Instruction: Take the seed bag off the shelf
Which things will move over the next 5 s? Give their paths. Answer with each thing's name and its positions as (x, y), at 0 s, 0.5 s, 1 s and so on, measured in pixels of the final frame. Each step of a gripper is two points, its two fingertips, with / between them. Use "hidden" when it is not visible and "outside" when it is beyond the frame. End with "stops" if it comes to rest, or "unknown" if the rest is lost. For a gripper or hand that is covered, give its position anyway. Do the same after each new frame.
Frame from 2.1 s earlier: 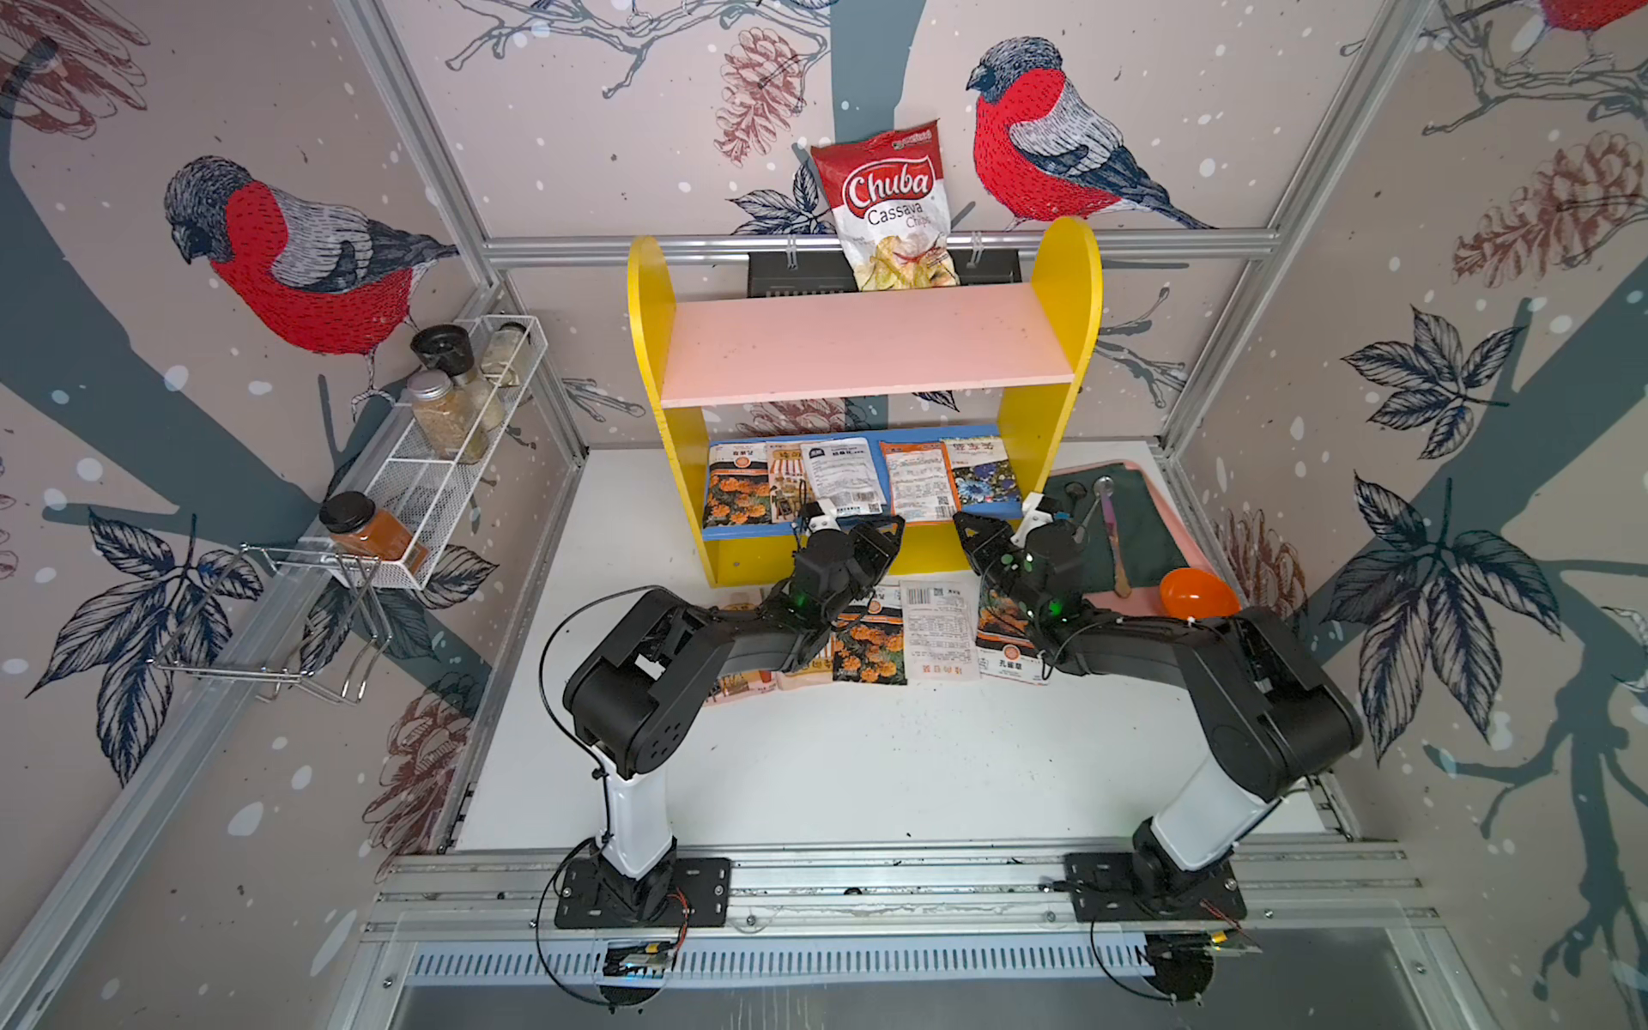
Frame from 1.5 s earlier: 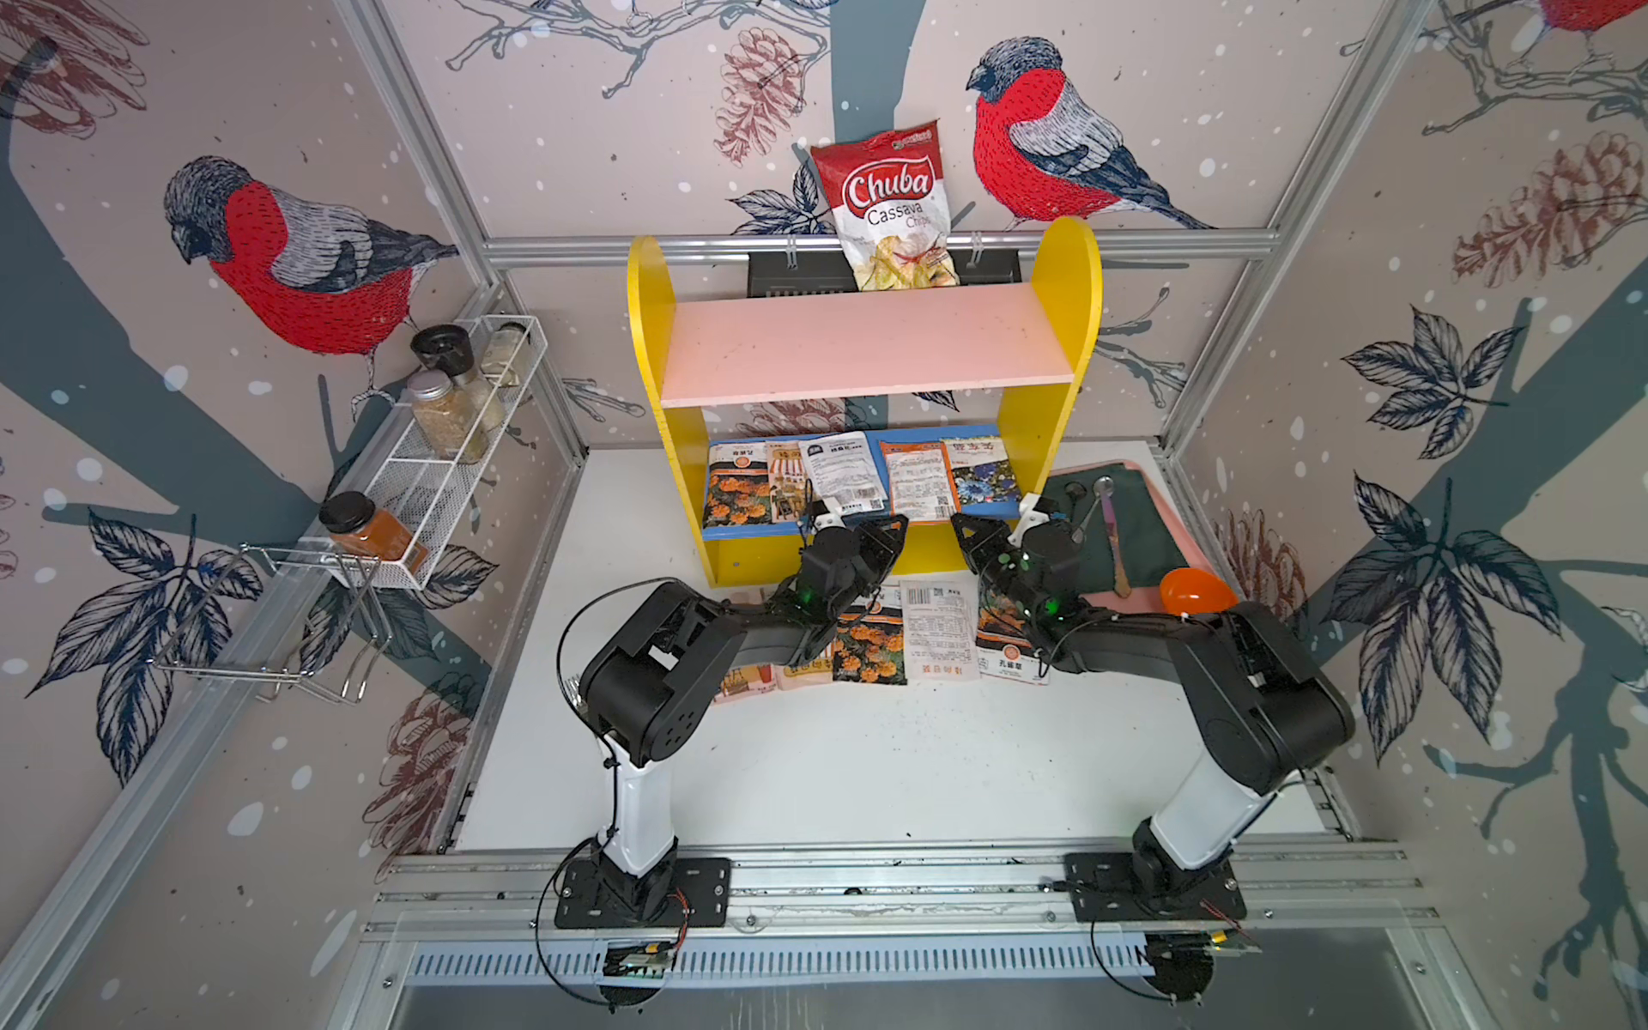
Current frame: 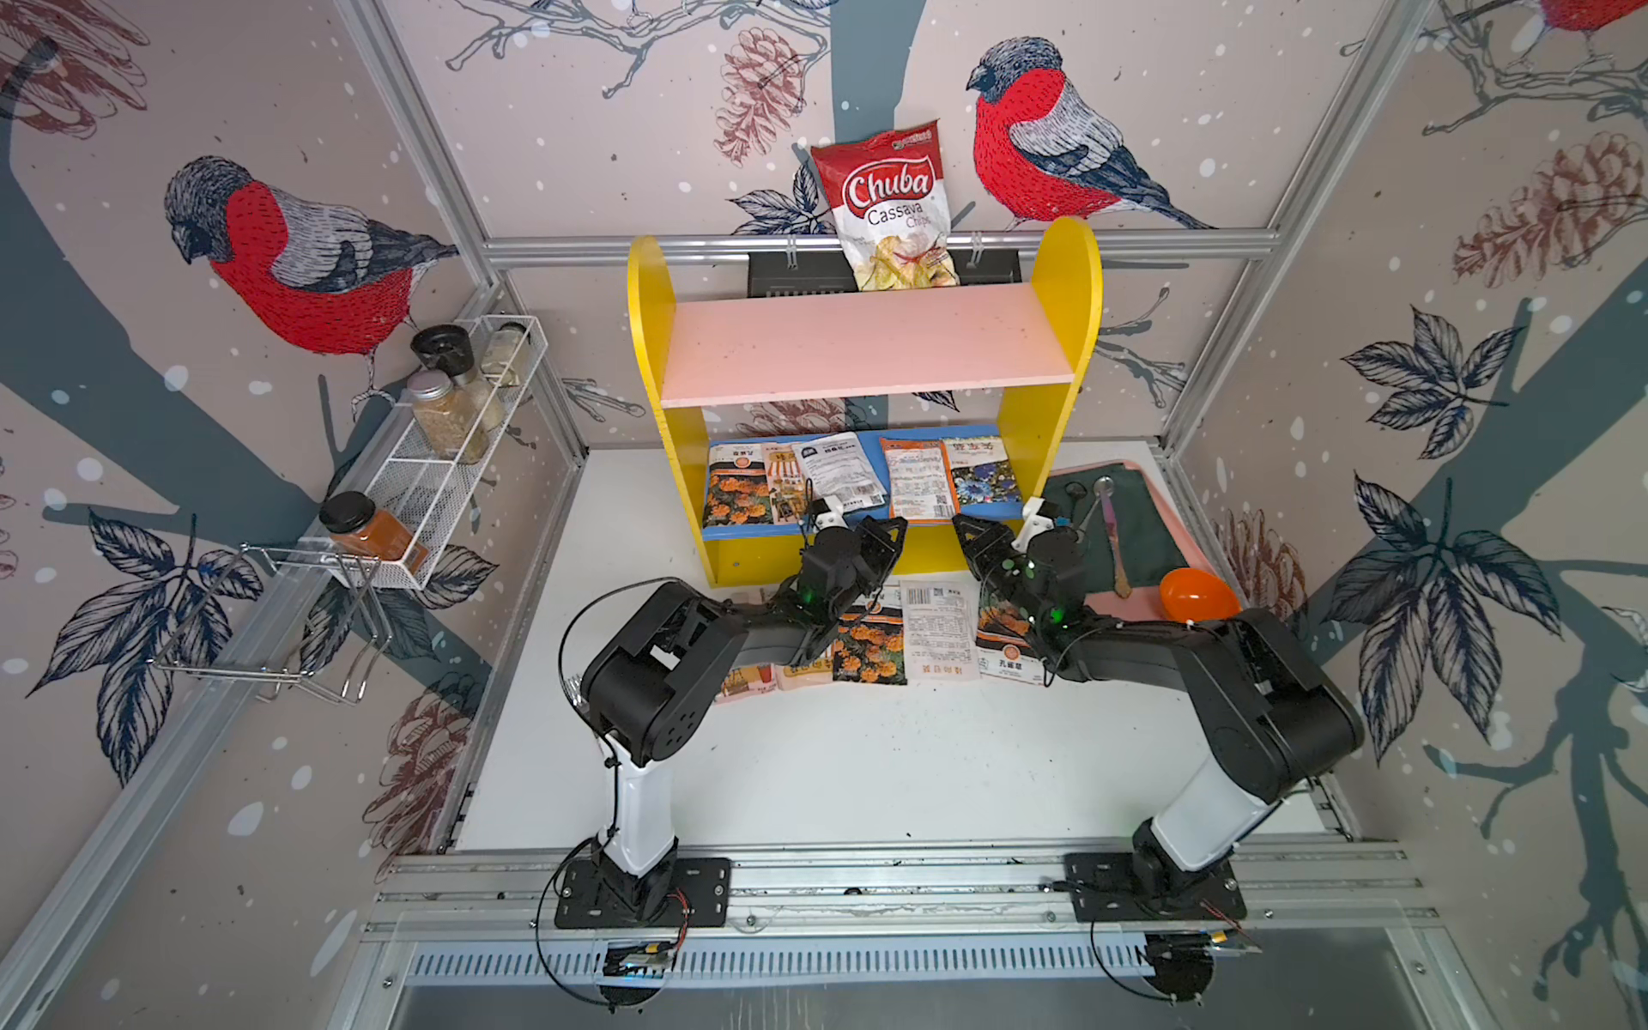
orange-bordered white seed bag: (919, 482) (919, 484) (915, 491) (911, 499) (907, 504) (907, 498) (884, 517) (839, 551) (790, 613) (776, 637) (771, 651)
robot's left gripper: (905, 522)/(905, 521) (904, 527)/(904, 526) (906, 521)/(907, 520) (896, 530)/(897, 530) (892, 539)/(892, 538) (890, 539)/(891, 538) (877, 551)/(877, 550) (825, 598)/(825, 598) (773, 662)/(774, 661) (753, 694)/(754, 693) (737, 710)/(750, 697)
robot's right gripper: (955, 517)/(960, 527) (952, 511)/(965, 539) (949, 512)/(967, 538) (952, 538)/(969, 558) (939, 542)/(942, 552) (937, 543)/(937, 545) (927, 547)/(927, 548) (868, 599)/(868, 599) (818, 656)/(819, 656) (787, 697)/(789, 697) (794, 696)/(795, 696)

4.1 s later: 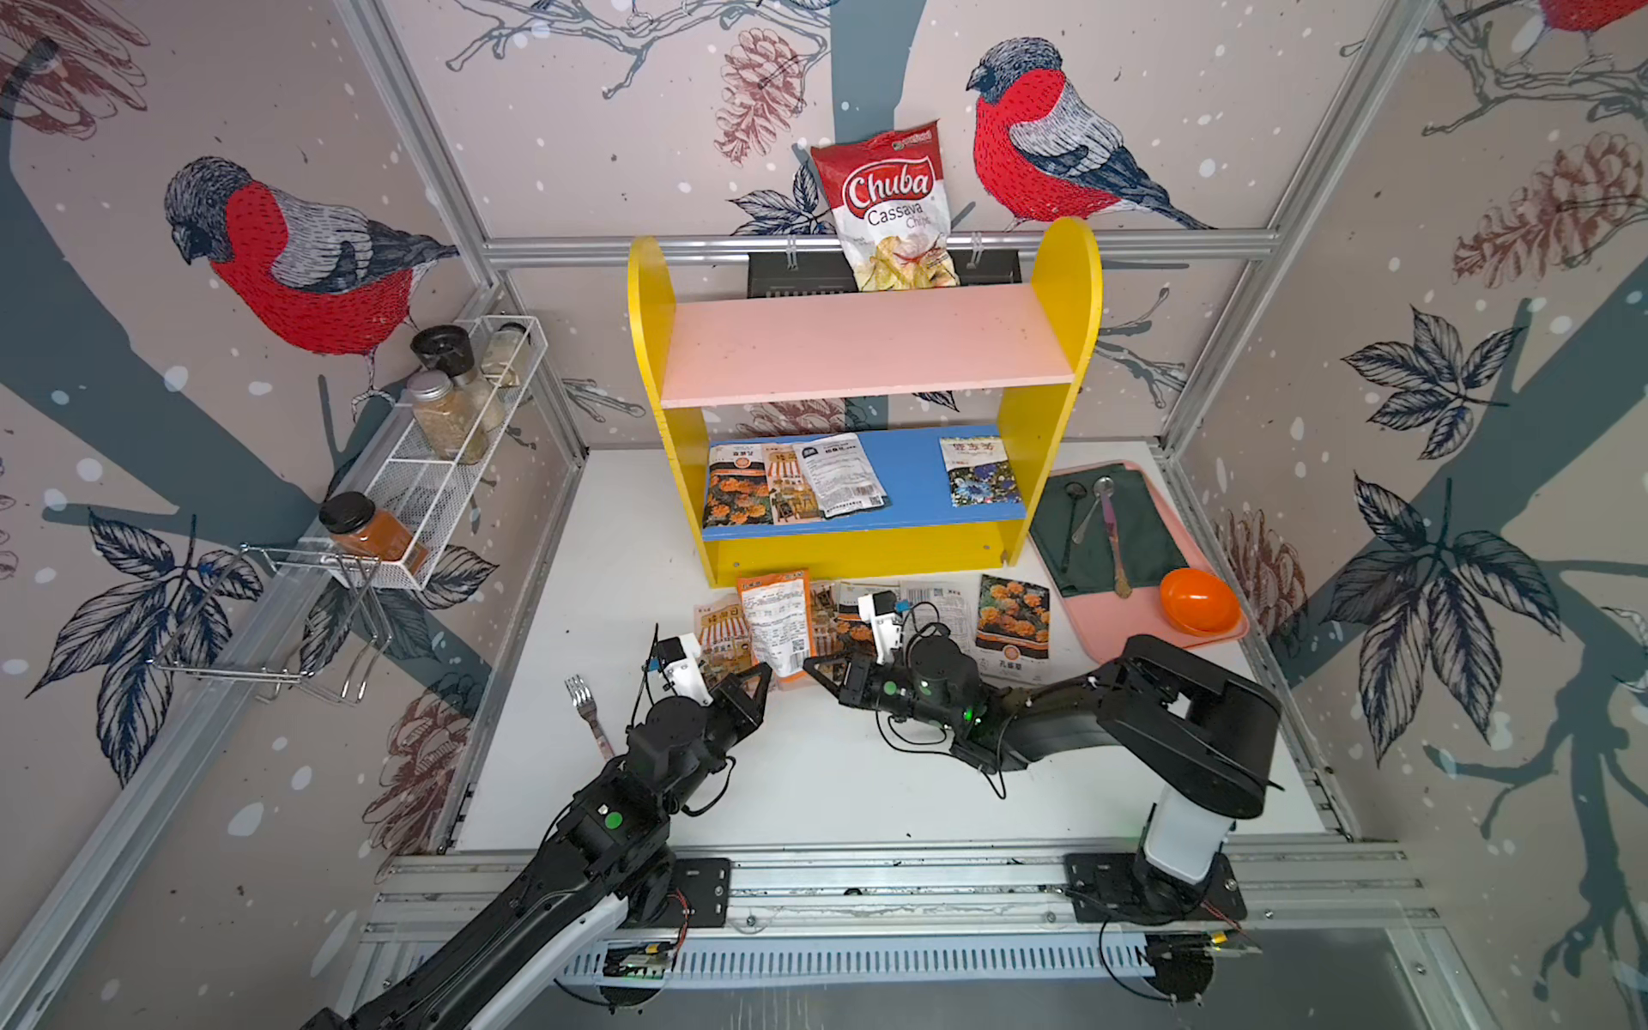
orange-bordered white seed bag: (780, 626) (775, 640) (769, 654) (763, 687) (746, 723) (736, 734) (737, 734) (742, 737) (751, 738) (750, 735) (739, 733)
robot's left gripper: (767, 668)/(768, 667) (751, 697)/(752, 696) (728, 712)/(752, 690) (707, 681)/(754, 649) (675, 628)/(728, 596) stops
robot's right gripper: (805, 665)/(806, 665) (788, 698)/(790, 698) (796, 694)/(797, 694) (797, 709)/(798, 709) (773, 761)/(774, 761) (773, 765)/(775, 765) (770, 766)/(772, 766) (772, 771)/(780, 772) (774, 762)/(803, 768) (759, 765)/(805, 761) (734, 786)/(785, 769)

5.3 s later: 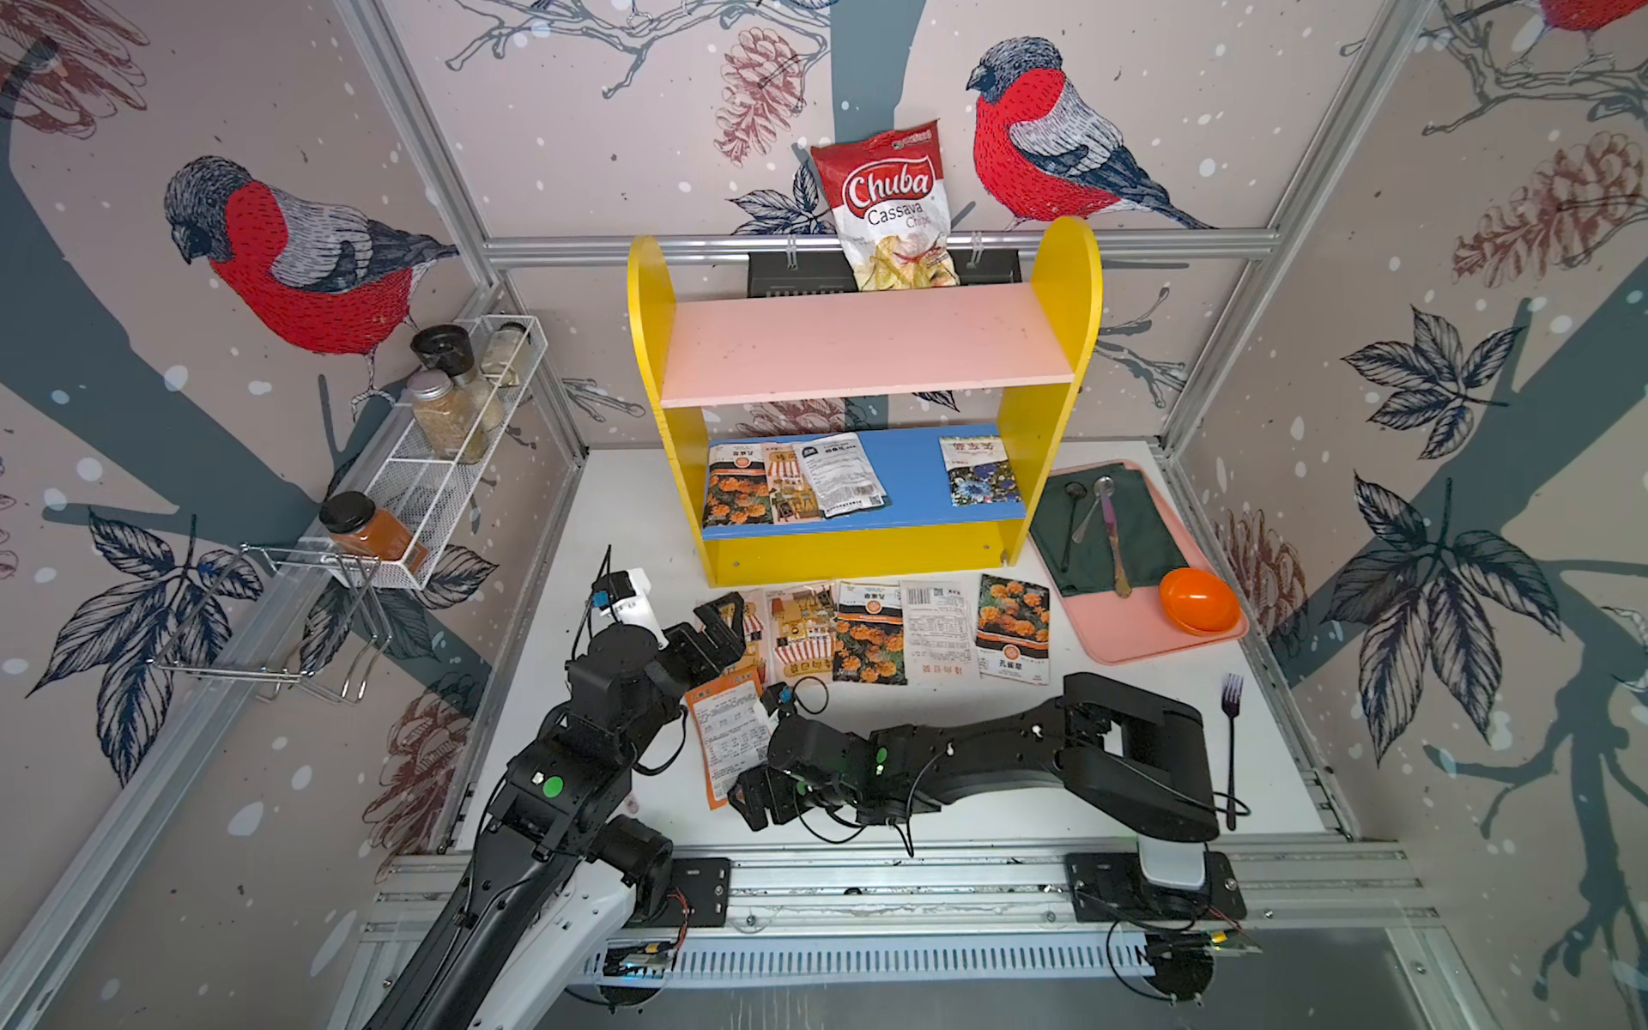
robot's left gripper: (687, 625)/(738, 597) (689, 622)/(740, 595) (693, 615)/(746, 589) (745, 577)/(798, 557) (782, 529)/(828, 510) (806, 509)/(837, 495) (808, 508)/(834, 496) (811, 507)/(832, 497) stops
robot's right gripper: (731, 798)/(783, 772) (753, 797)/(807, 761) (799, 740)/(857, 707) (920, 611)/(975, 605) (940, 544)/(978, 545) (919, 501)/(939, 504) (900, 487)/(916, 492) (889, 485)/(906, 490) (883, 490)/(900, 493) (877, 496)/(894, 500) (871, 494)/(885, 498)

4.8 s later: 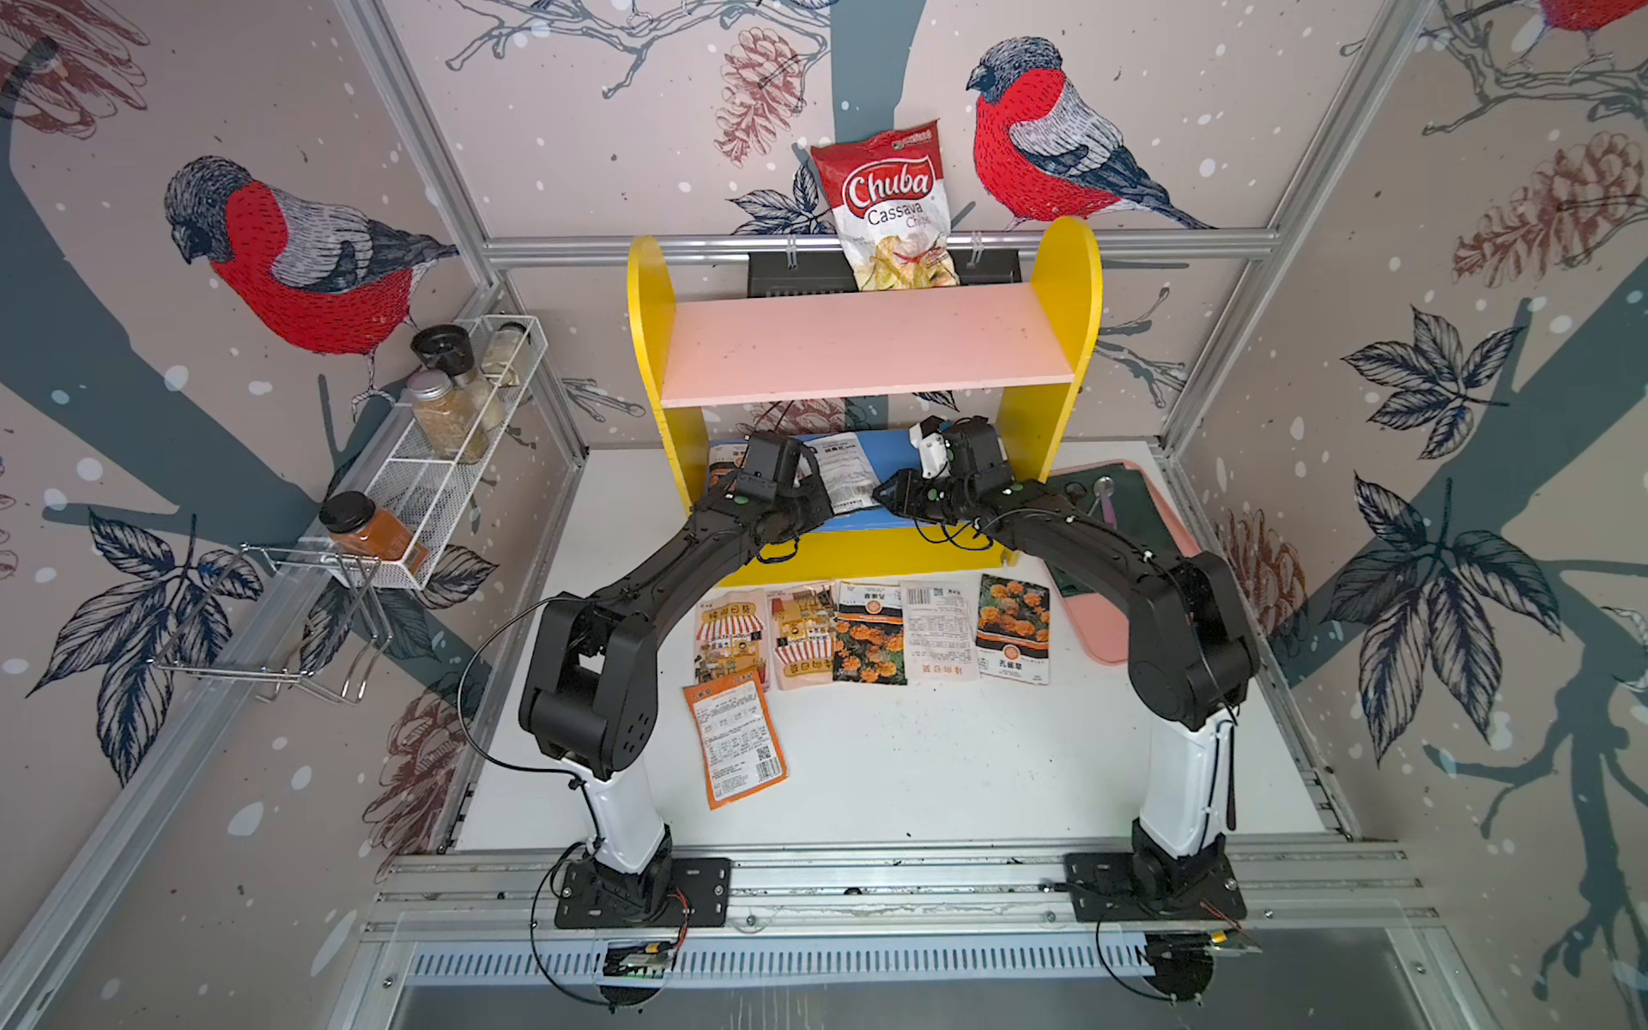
purple flower seed bag with white back: (839, 474) (837, 471) (837, 472) (841, 474) (851, 478) (858, 492) (863, 512) (853, 571) (847, 649) stops
robot's left gripper: (821, 506)/(823, 505) (820, 505)/(821, 505) (819, 505)/(820, 505) (820, 495)/(821, 494) (827, 488)/(828, 488) (835, 492)/(836, 491) (827, 528)/(828, 528) (811, 575)/(812, 575) (801, 615)/(802, 614) (796, 653)/(812, 646) (794, 697)/(816, 679)
robot's right gripper: (873, 495)/(889, 499) (869, 496)/(880, 500) (875, 501)/(877, 501) (879, 495)/(881, 496) (891, 494)/(892, 494) (900, 496)/(902, 496) (896, 532)/(898, 532) (898, 583)/(900, 583) (892, 616)/(894, 615) (892, 625)/(913, 622) (885, 643)/(909, 642)

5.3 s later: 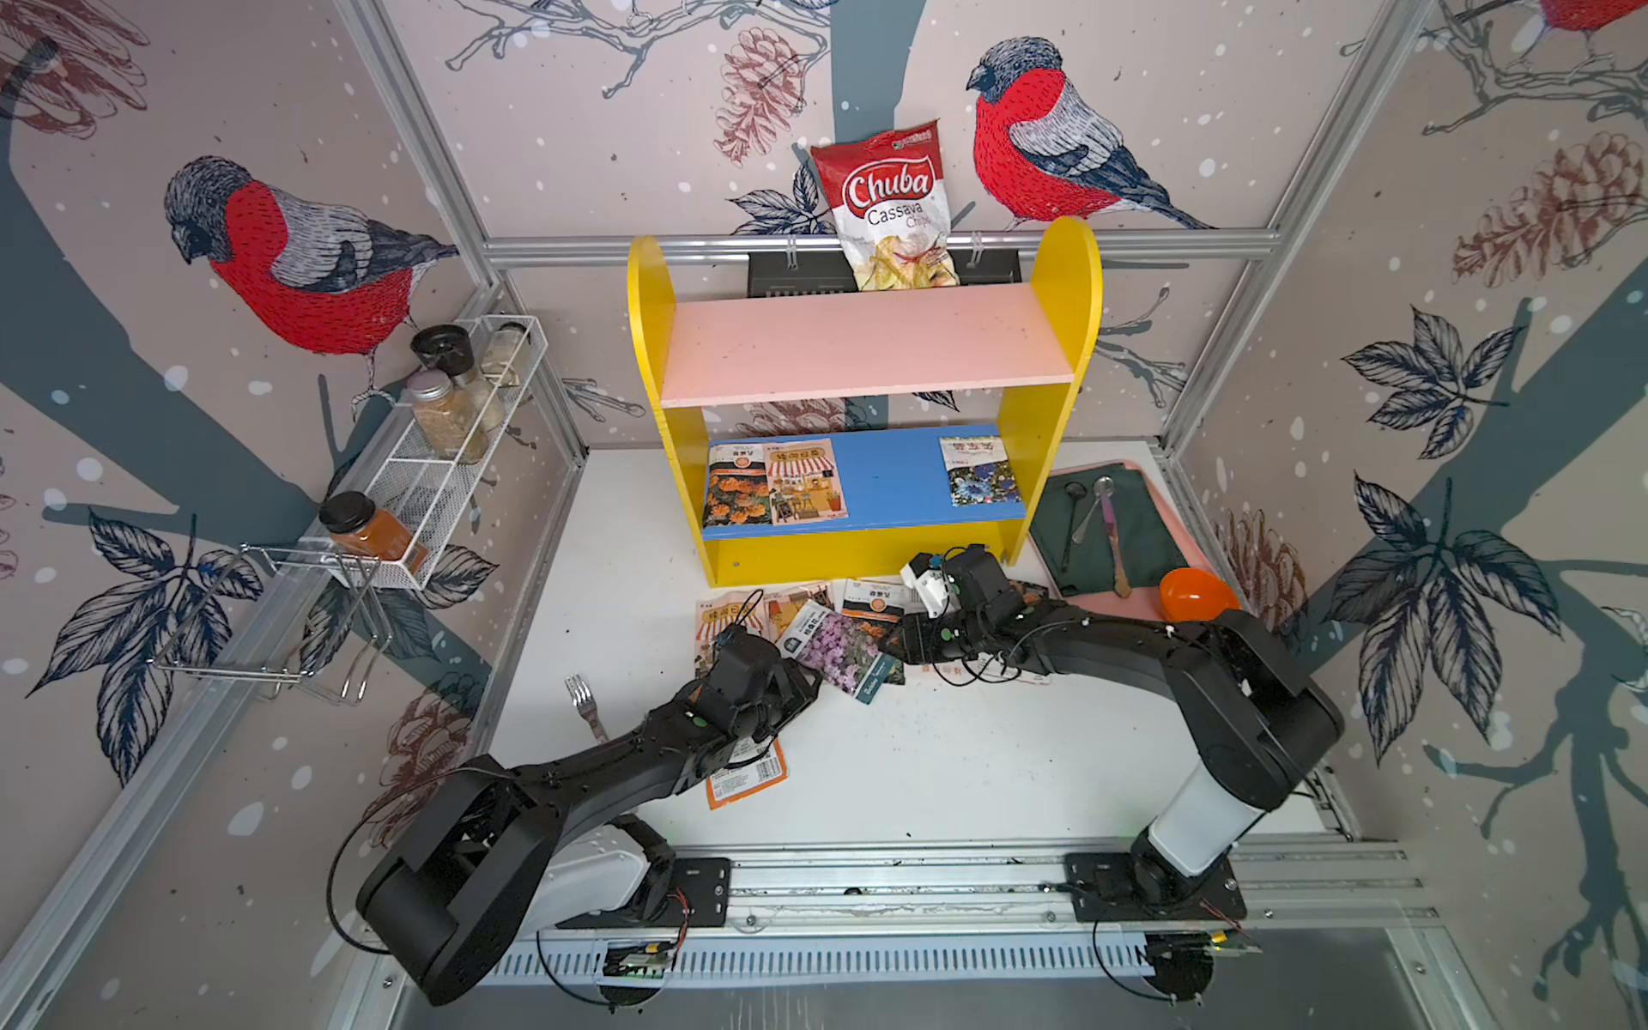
purple flower seed bag with white back: (839, 649) (842, 649) (842, 646) (842, 644) (841, 638) (840, 628) (838, 663) (837, 710) (820, 735) stops
robot's left gripper: (799, 694)/(820, 676) (809, 687)/(828, 669) (821, 673)/(832, 662) (827, 666)/(831, 662) (830, 658)/(831, 657) (831, 640)/(832, 639) (840, 651)/(841, 651) (821, 718)/(822, 718) (790, 747)/(792, 746) stops

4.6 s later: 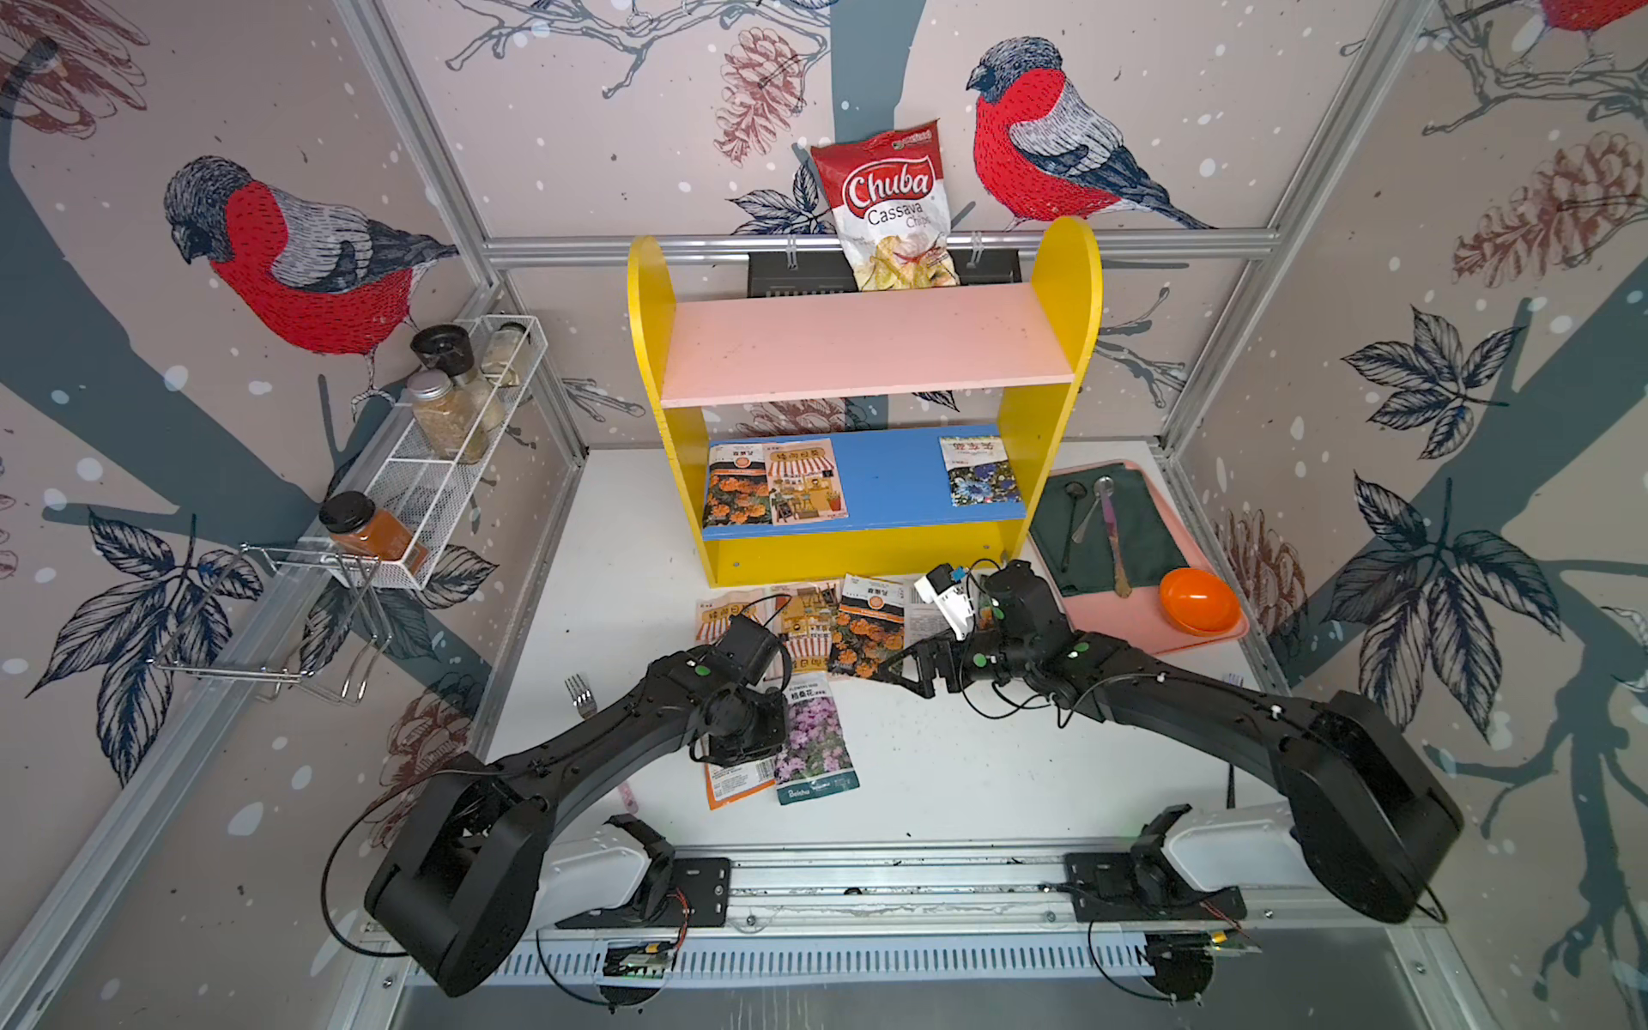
robot's left gripper: (778, 749)/(780, 748) (787, 750)/(789, 749) (785, 751)/(792, 750) (773, 743)/(798, 738) (747, 677)/(806, 658) (744, 596)/(794, 570) (760, 527)/(798, 508) (761, 510)/(794, 494) (779, 510)/(809, 496) stops
robot's right gripper: (880, 670)/(912, 655) (880, 670)/(912, 655) (880, 670)/(912, 655) (882, 669)/(913, 655) (902, 634)/(935, 626) (892, 540)/(930, 543) (859, 509)/(896, 513) (841, 505)/(869, 508) (834, 502)/(861, 504) (830, 501)/(853, 503) (826, 500)/(845, 503)

